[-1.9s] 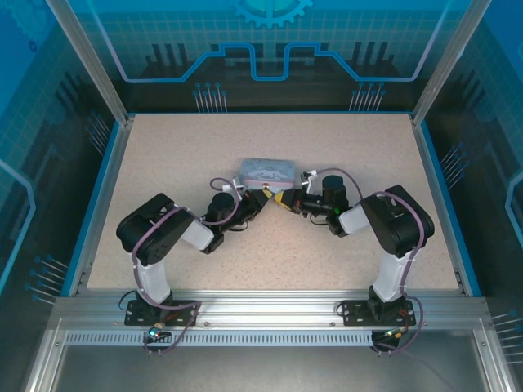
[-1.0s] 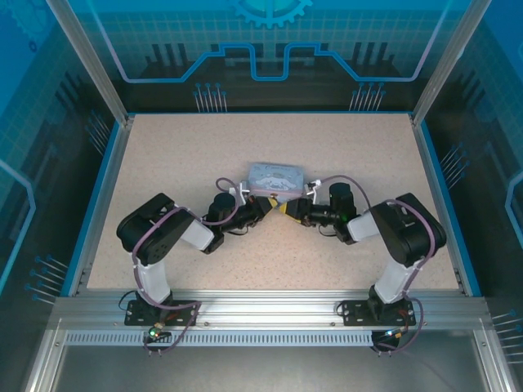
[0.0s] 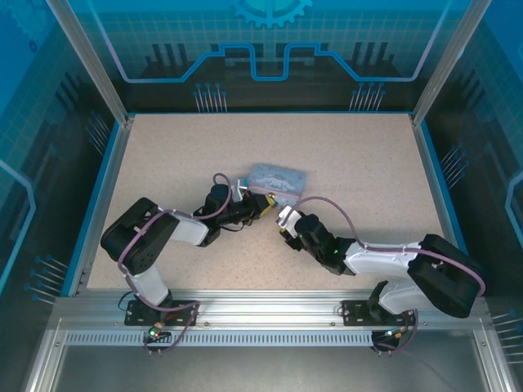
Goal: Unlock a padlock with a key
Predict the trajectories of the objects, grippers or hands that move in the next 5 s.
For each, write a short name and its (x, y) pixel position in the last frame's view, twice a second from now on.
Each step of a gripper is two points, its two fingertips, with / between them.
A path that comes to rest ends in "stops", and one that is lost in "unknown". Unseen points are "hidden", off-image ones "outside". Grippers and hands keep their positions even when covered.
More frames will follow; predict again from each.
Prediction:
light blue cartoon tin box: (275, 185) (275, 185) (275, 184) (275, 185) (274, 186) (273, 188) (273, 188) (273, 189) (265, 183) stops
small metal key: (279, 210) hidden hidden hidden hidden (274, 215) (274, 218) (274, 220) (272, 219) (271, 218) hidden
robot's left gripper: (272, 199)/(272, 198) (272, 199)/(272, 198) (272, 196)/(272, 196) (270, 196)/(271, 195) (269, 200)/(270, 199) (266, 205)/(266, 204) (255, 213)/(262, 206) (218, 173)/(232, 163) (236, 178)/(249, 170) (229, 172)/(244, 165) (248, 159)/(260, 154)
robot's right gripper: (287, 222)/(296, 214) (281, 211)/(287, 204) (281, 203)/(283, 202) (280, 203)/(280, 203) (277, 208)/(277, 208) (283, 206)/(296, 197) (293, 200)/(313, 199) (282, 189)/(304, 193) (272, 175)/(294, 180) (292, 160)/(316, 161) (276, 215)/(288, 216)

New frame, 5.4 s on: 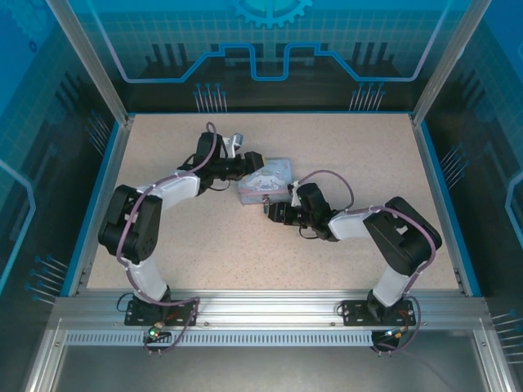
small teal padlock: (266, 207) (266, 207) (266, 207) (269, 207) (275, 209) (275, 211) (275, 211) (276, 211) (280, 207) (284, 201) (288, 196)
robot's left gripper: (254, 165)/(265, 160) (255, 166)/(266, 161) (257, 168)/(267, 163) (255, 169)/(266, 163) (252, 179)/(264, 174) (252, 178)/(264, 173) (252, 178)/(264, 173) (252, 177)/(264, 172) (256, 179)/(267, 175) (260, 183)/(273, 179) (262, 184)/(274, 180)
robot's right gripper: (271, 208)/(281, 210) (268, 205)/(276, 206) (267, 204)/(273, 205) (271, 208)/(272, 208) (276, 210)/(282, 211) (281, 218)/(291, 218) (280, 214)/(288, 214) (280, 212)/(280, 212) (286, 208)/(286, 208) (290, 200)/(290, 200) (291, 195)/(291, 195)

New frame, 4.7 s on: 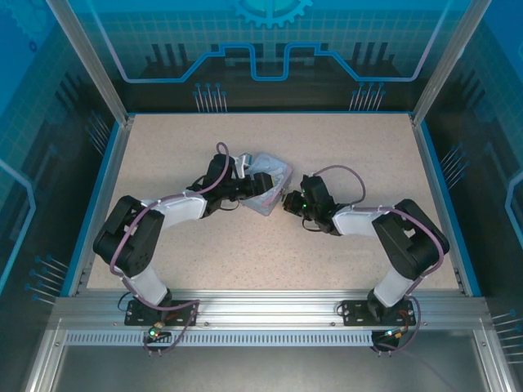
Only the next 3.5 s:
light blue cartoon tin box: (266, 184) (266, 183) (262, 182) (247, 175) stops
small teal padlock: (286, 199) (288, 194) (300, 185) (284, 216) (280, 228) stops
small metal key: hidden (286, 205) (297, 197) (285, 227) (282, 238) stops
robot's left gripper: (261, 183)/(273, 179) (262, 184)/(275, 180) (256, 181)/(269, 177) (229, 165)/(244, 158) (204, 154)/(222, 148) (176, 169)/(197, 160) (149, 195)/(175, 184) (155, 191)/(182, 185)
robot's right gripper: (289, 198)/(289, 198) (293, 194)/(293, 194) (304, 186)/(304, 186) (290, 215)/(290, 215) (282, 231)/(282, 231) (294, 214)/(313, 218) (353, 189)/(383, 195) (342, 188)/(370, 187)

